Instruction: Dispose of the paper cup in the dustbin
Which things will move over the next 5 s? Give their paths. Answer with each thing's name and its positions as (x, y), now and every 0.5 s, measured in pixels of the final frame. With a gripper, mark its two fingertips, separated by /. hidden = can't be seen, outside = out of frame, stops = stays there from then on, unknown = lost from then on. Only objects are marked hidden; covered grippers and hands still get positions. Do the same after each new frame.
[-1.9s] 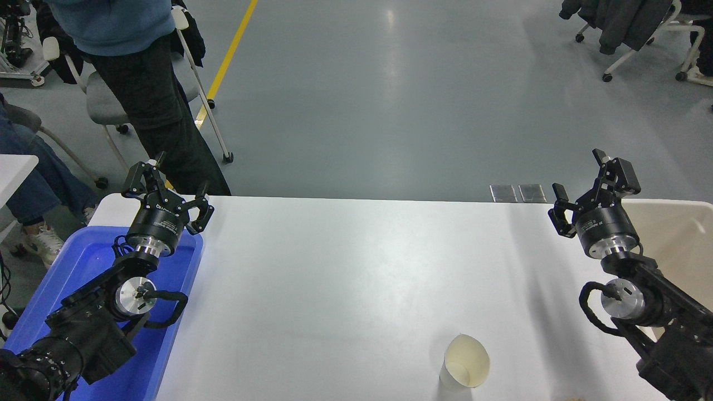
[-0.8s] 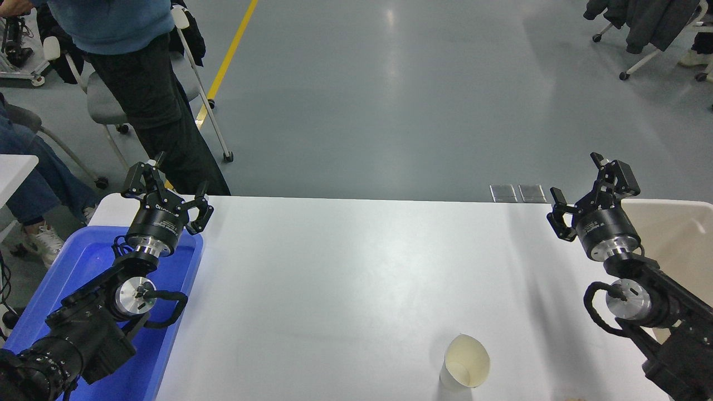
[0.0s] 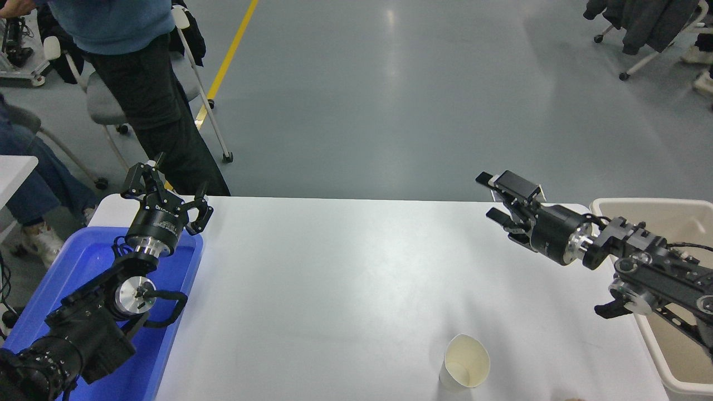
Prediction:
white paper cup: (465, 363) (465, 363) (465, 363) (465, 363) (465, 363) (465, 363) (465, 363) (466, 360) (469, 332) (480, 264) (494, 238)
robot's right gripper: (480, 172)/(487, 205) (429, 236)/(459, 237) (441, 293)/(470, 271) (465, 333)/(495, 310) (462, 350)/(493, 327) (463, 363)/(495, 341) (464, 354)/(469, 350) (466, 353)/(466, 353) (472, 322)/(472, 322) (482, 253)/(482, 253) (489, 228)/(489, 228)

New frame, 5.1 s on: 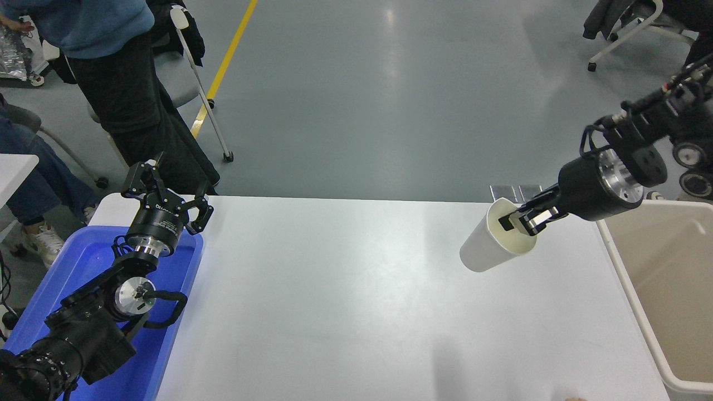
white paper cup: (497, 235) (559, 232) (638, 224) (685, 236) (702, 250) (707, 262) hidden (674, 333) hidden hidden hidden
robot's right gripper: (496, 226)/(496, 226) (567, 224)/(567, 224) (647, 218)/(647, 218) (706, 230)/(706, 230) outside outside outside outside outside outside (695, 170)/(674, 212)

